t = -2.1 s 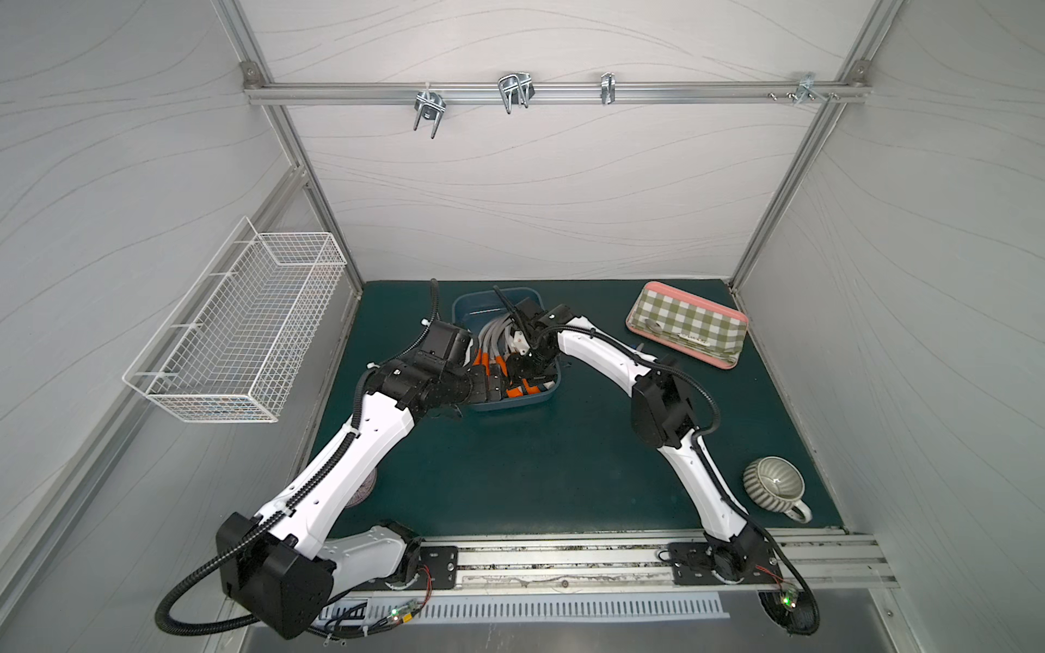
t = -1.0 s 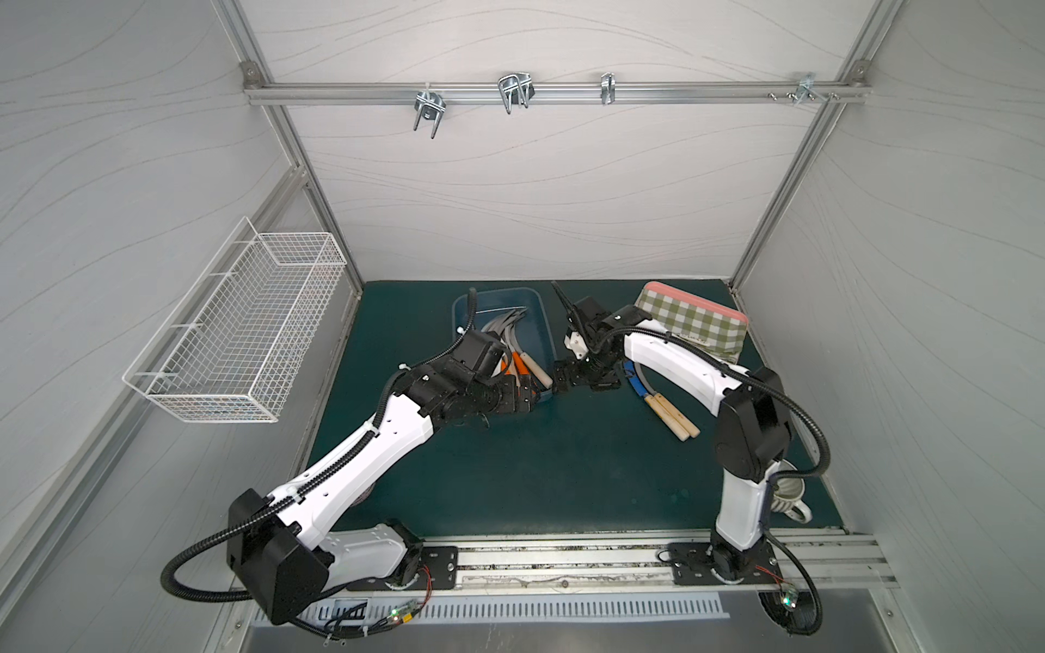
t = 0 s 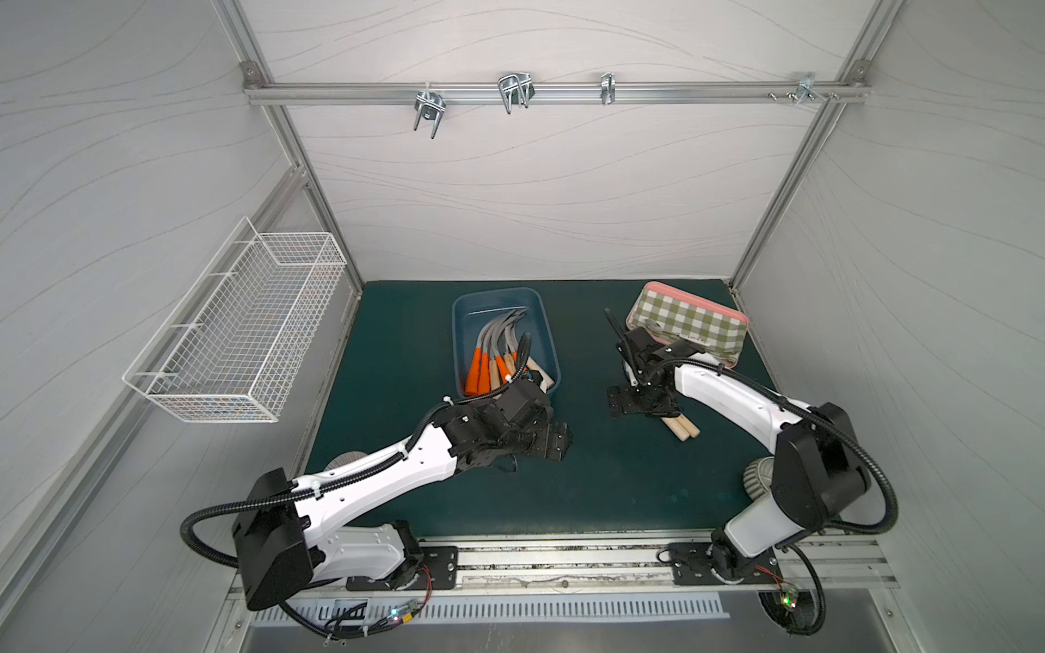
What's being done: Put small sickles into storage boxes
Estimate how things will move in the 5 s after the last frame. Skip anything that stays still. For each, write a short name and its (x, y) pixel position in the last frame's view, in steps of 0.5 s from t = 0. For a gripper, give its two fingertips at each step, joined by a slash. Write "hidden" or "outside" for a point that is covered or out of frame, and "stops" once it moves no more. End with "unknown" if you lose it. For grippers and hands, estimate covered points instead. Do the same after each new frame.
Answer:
blue-bladed sickle with wooden handle: (653, 397) (653, 397) (653, 397) (650, 399) (643, 400) (634, 400) (621, 395) (607, 382) (594, 362) (570, 357) (547, 352)
left gripper: (570, 434)/(562, 459) (579, 445)/(570, 471) (581, 447)/(571, 473) (577, 448)/(568, 474) (573, 449)/(564, 475) (570, 448)/(561, 475) (560, 439)/(551, 466) (546, 423)/(539, 450) (536, 407)/(532, 434) (522, 397)/(519, 422) (508, 386)/(507, 411)
right gripper: (609, 393)/(614, 416) (632, 389)/(636, 412) (638, 388)/(643, 408) (633, 396)/(645, 408) (630, 404)/(646, 409) (628, 408)/(642, 410) (614, 404)/(629, 406) (601, 391)/(616, 393) (589, 372)/(604, 373) (566, 367)/(580, 368) (542, 361)/(556, 363)

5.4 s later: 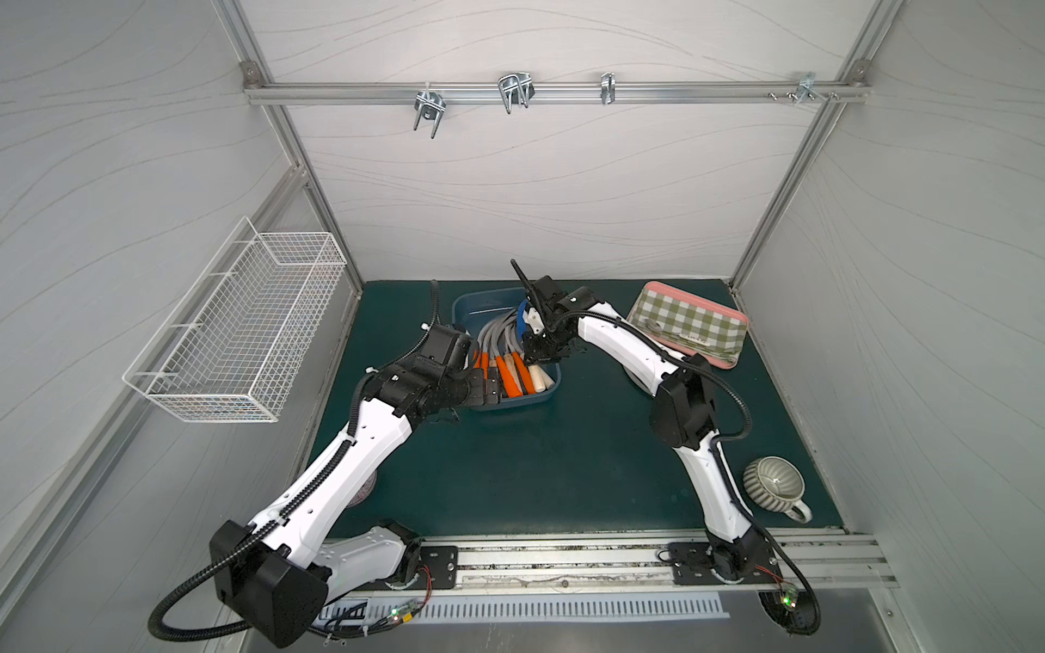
left gripper: (498, 379)/(498, 403) (499, 383)/(498, 407) (505, 388)/(503, 412) (517, 394)/(514, 419) (530, 400)/(525, 425) (544, 409)/(539, 435) (555, 419)/(550, 445) stops
right gripper: (524, 358)/(539, 359) (519, 364)/(533, 365) (520, 366)/(532, 371) (529, 364)/(539, 376) (539, 361)/(546, 381) (565, 367)/(569, 390) (602, 374)/(604, 397) (633, 371)/(635, 392) (644, 373)/(650, 390) (641, 386)/(651, 396) (637, 405)/(651, 406)

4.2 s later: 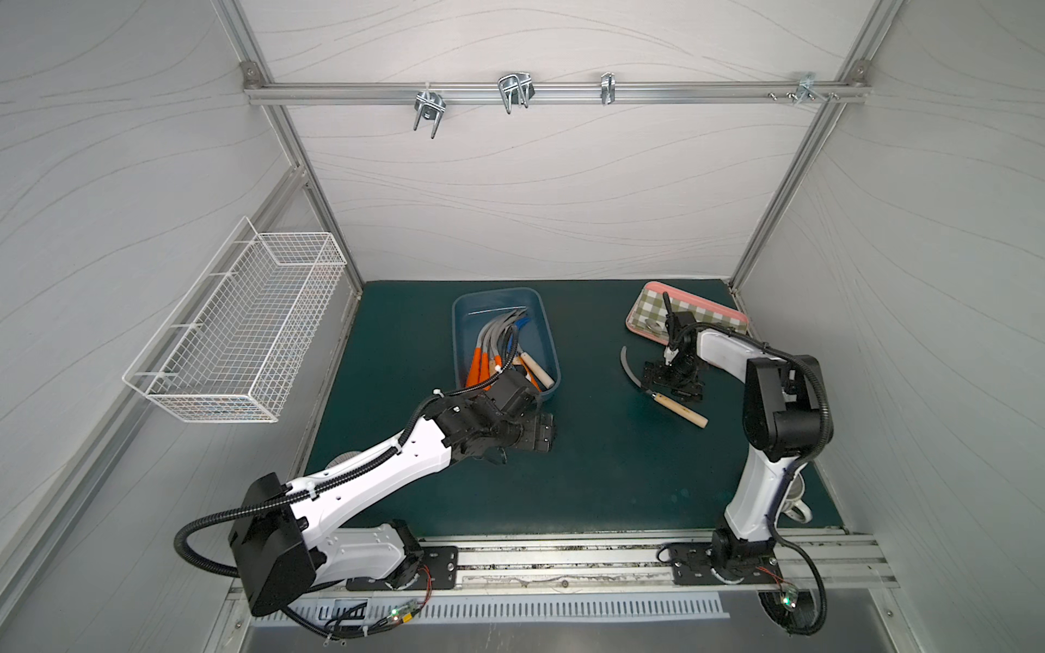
grey-bladed sickle with wooden handle: (661, 393) (651, 399) (643, 399) (637, 392) (631, 385) (615, 360) (582, 346) (551, 344) (538, 348) (529, 353) (526, 354)
left gripper: (554, 424)/(549, 452) (552, 425)/(547, 452) (553, 423)/(547, 449) (556, 415)/(550, 441) (559, 406)/(553, 433) (544, 390)/(539, 415) (521, 379)/(519, 402) (500, 381)/(500, 405) (495, 385)/(494, 410) stops
right gripper: (643, 375)/(651, 390) (639, 394)/(651, 400) (635, 402)/(649, 404) (630, 395)/(644, 397) (625, 388)/(639, 390) (608, 365)/(623, 366) (575, 351)/(590, 353) (545, 349)/(559, 351) (531, 354)/(545, 356) (521, 361)/(534, 362) (514, 349)/(523, 366)

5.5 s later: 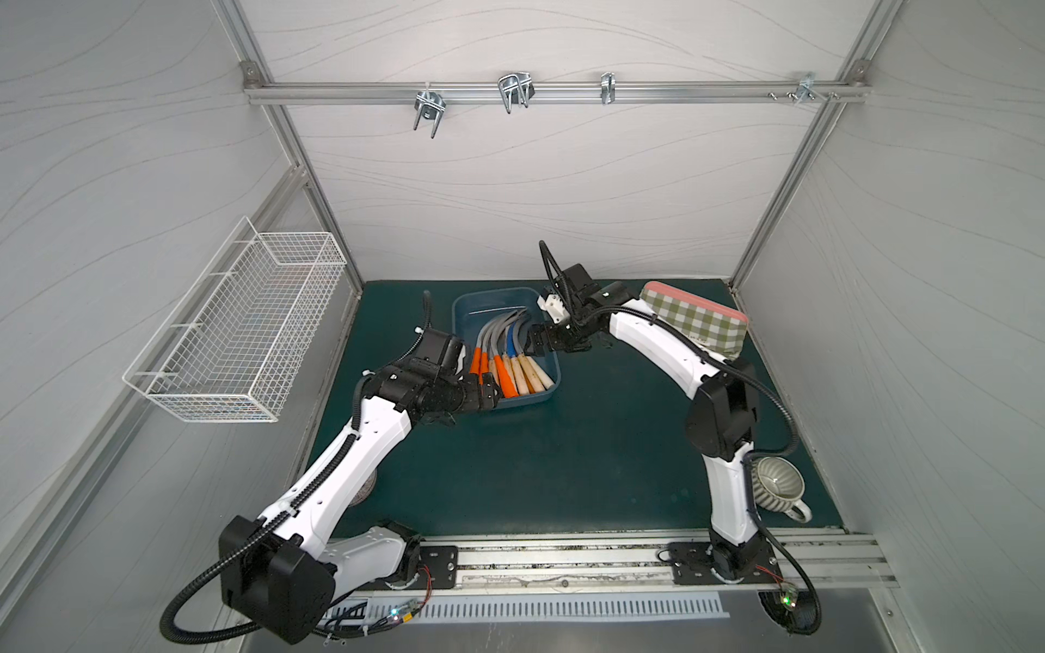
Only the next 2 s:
left gripper: (496, 384)/(495, 410) (477, 396)/(476, 421) (455, 404)/(453, 427) (451, 392)/(449, 415) (454, 384)/(452, 405)
right gripper: (527, 335)/(532, 354) (595, 358)/(598, 379) (654, 378)/(655, 401) (663, 383)/(662, 404) (658, 374)/(658, 393)

